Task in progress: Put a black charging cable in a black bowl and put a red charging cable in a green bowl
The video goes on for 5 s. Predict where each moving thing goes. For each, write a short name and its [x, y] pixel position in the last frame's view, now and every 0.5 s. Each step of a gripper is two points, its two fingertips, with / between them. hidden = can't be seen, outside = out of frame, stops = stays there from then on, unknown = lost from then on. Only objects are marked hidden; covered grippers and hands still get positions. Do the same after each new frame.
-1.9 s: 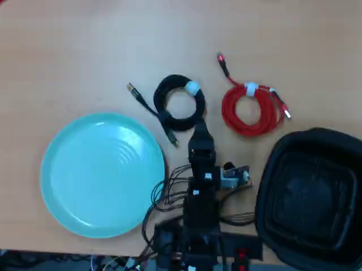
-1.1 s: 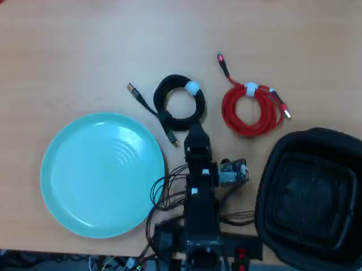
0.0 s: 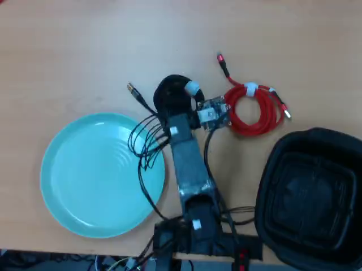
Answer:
black coiled charging cable: [176, 104] [176, 104] [176, 104] [176, 104] [176, 104] [176, 104] [175, 105] [172, 105] [171, 106] [179, 105] [192, 108]
black robot gripper: [180, 119]/[174, 91] [181, 129]/[176, 100] [174, 125]/[170, 98] [173, 124]/[169, 100] [174, 124]/[171, 110] [173, 122]/[171, 113] [169, 123]/[167, 115] [166, 124]/[164, 116] [167, 125]/[164, 116] [173, 123]/[170, 114] [184, 126]/[182, 118]

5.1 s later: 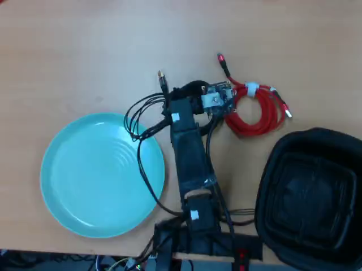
black coiled charging cable: [195, 108] [195, 108] [195, 108] [195, 108] [195, 107] [191, 107] [197, 93] [230, 86] [287, 112] [305, 140] [313, 164]
black robot gripper: [186, 127]/[184, 119] [189, 130]/[188, 118] [188, 132]/[186, 114] [193, 140]/[191, 117] [191, 134]/[190, 122] [189, 130]/[189, 123] [195, 117]/[195, 110] [226, 113]/[227, 105] [272, 139]/[276, 133] [285, 161]/[291, 157] [290, 180]/[296, 177]

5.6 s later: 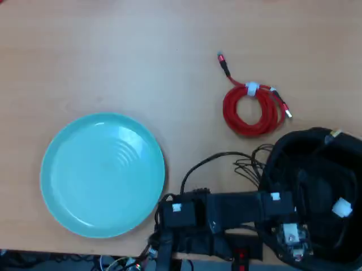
red coiled charging cable: [253, 106] [253, 106] [253, 106] [253, 106] [253, 106] [252, 107] [220, 101] [180, 92] [145, 110] [137, 135] [138, 135]
black robot gripper: [295, 202]/[303, 200] [293, 201]/[309, 199] [271, 173]/[285, 164] [245, 139]/[254, 121] [237, 137]/[245, 117] [238, 134]/[243, 123] [213, 125]/[215, 117] [182, 114]/[181, 107] [151, 131]/[148, 125] [144, 156]/[139, 151] [144, 159]/[139, 154]

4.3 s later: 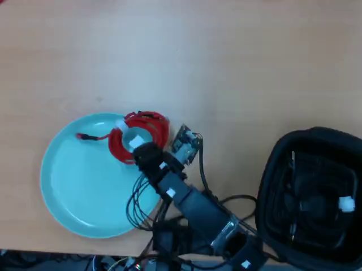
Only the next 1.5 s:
red coiled charging cable: [136, 136] [139, 134] [137, 136] [140, 145]
black robot gripper: [143, 155]/[139, 149] [145, 159]/[140, 154] [142, 159]/[137, 154] [144, 167]/[139, 162]

